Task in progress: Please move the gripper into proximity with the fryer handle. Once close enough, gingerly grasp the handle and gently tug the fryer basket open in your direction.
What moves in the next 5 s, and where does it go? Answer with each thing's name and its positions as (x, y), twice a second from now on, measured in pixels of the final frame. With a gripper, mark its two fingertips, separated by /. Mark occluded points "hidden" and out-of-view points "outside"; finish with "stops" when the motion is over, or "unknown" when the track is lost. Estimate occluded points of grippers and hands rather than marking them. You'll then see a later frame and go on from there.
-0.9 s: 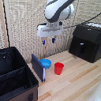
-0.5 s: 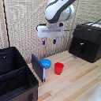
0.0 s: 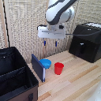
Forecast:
gripper: (56, 45)/(46, 44) (58, 47)/(49, 45) (59, 48)/(51, 46) (62, 48)/(55, 46) (68, 48)/(61, 45) (74, 46)/(68, 42) (80, 45)/(74, 41) (84, 46)/(78, 42) (86, 47)/(78, 44) (83, 47)/(80, 46) (83, 48)/(80, 47)

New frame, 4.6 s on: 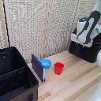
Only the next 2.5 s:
black air fryer basket: (84, 49) (83, 50) (82, 50) (81, 51) (79, 53) (77, 55)
gripper: (83, 47)/(80, 46) (83, 48)/(79, 47) (81, 49)/(77, 48) (78, 50)/(74, 49) (74, 53)/(71, 51) (70, 55)/(67, 54)

